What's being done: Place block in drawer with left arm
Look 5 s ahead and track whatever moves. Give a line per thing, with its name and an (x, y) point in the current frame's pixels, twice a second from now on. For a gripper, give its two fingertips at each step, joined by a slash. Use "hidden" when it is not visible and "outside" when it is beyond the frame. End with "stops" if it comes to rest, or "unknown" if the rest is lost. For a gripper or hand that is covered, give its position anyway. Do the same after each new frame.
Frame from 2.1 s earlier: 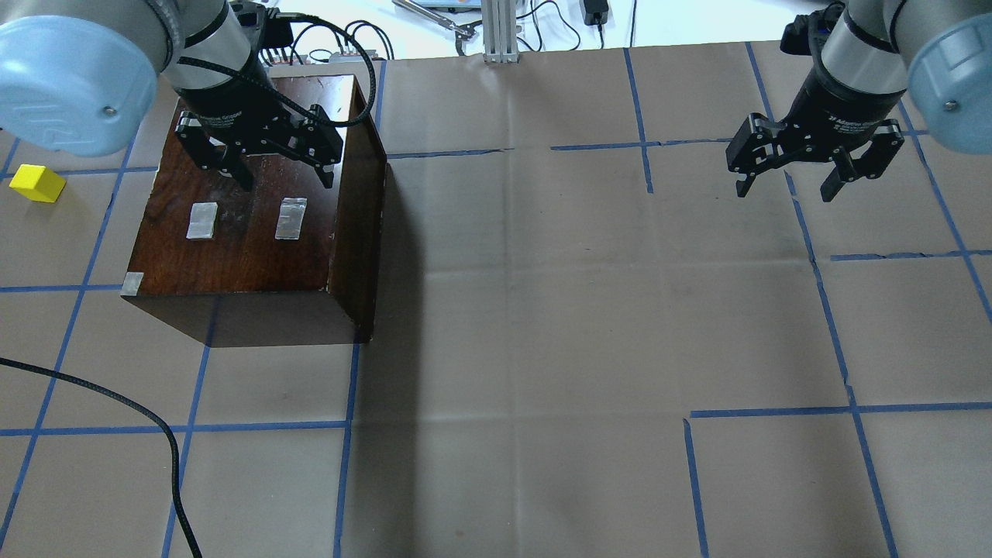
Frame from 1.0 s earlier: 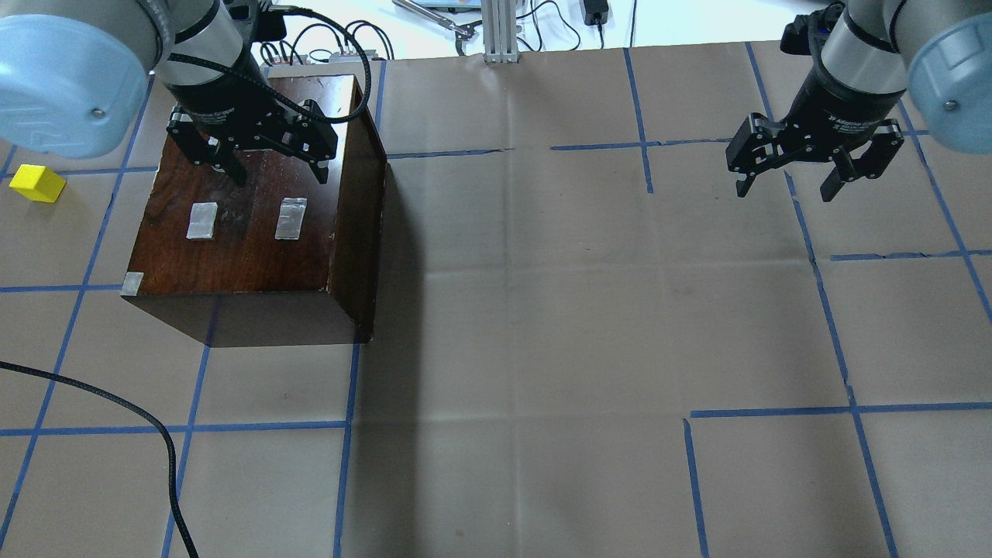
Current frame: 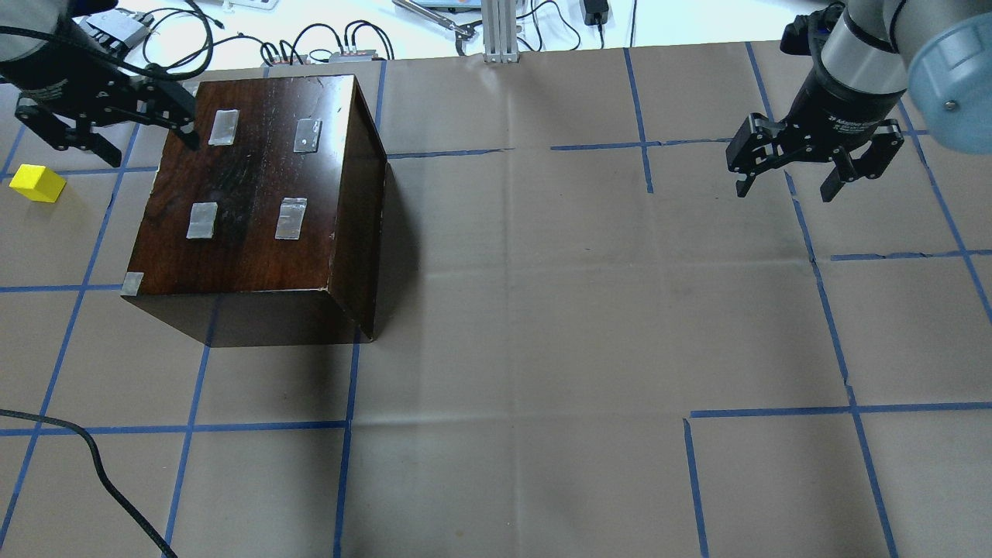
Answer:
robot's left gripper: (123, 160)/(194, 144) (40, 172)/(102, 155) (36, 187)/(89, 176) (50, 196)/(96, 181) (73, 198)/(116, 179) (95, 205)/(137, 187) (110, 208)/(150, 193) (124, 206)/(163, 192) (129, 208)/(168, 194) stops

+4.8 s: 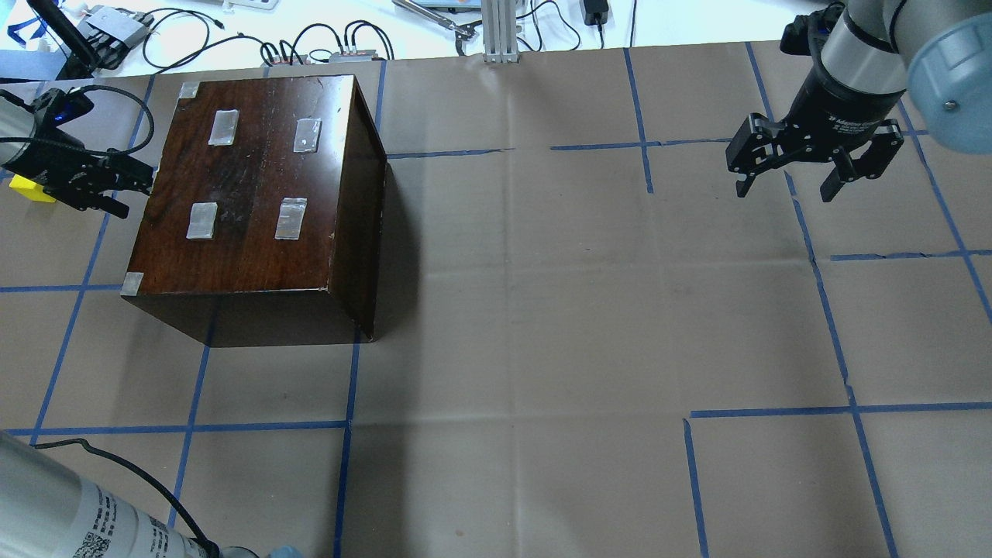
light wooden drawer: hidden hidden (198, 208) (182, 210) (161, 212) (149, 211) (140, 213) (130, 214) stops
robot's left gripper: (131, 212)/(169, 198) (122, 213)/(160, 201) (99, 219)/(138, 207) (81, 223)/(122, 214) (56, 232)/(98, 224) (39, 222)/(83, 215) (29, 224)/(75, 218) (4, 229)/(51, 222) outside/(19, 198) outside outside

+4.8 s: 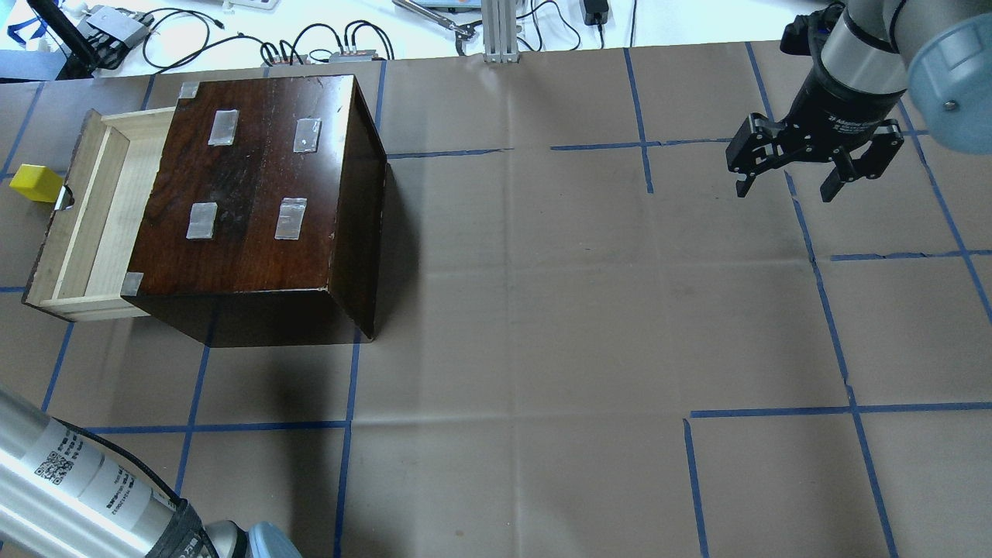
robot's left gripper: outside outside outside/(17, 152) (4, 173)/(41, 171) (18, 184)/(53, 181) (19, 184)/(42, 182) outside outside outside outside outside

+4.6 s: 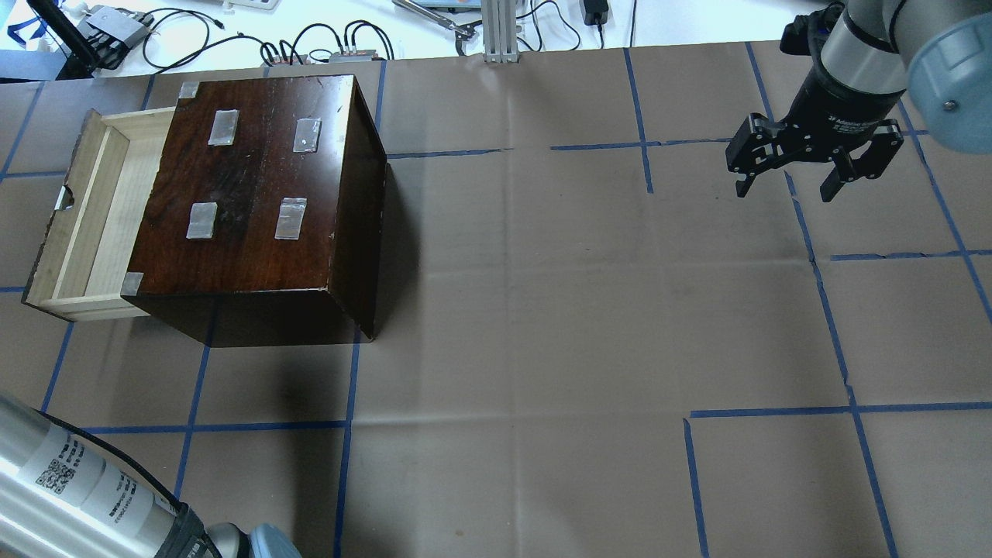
yellow block: hidden hidden hidden (82, 204) (103, 206) (116, 214) (123, 224) stops
robot's left gripper: outside outside/(7, 187) (43, 202)/(80, 199) (73, 209)/(108, 206) (95, 212)/(129, 210) (106, 202)/(143, 199) (71, 174)/(129, 170) (58, 165)/(124, 155) (138, 155)/(209, 137) (231, 166)/(303, 147) (247, 198)/(322, 188)

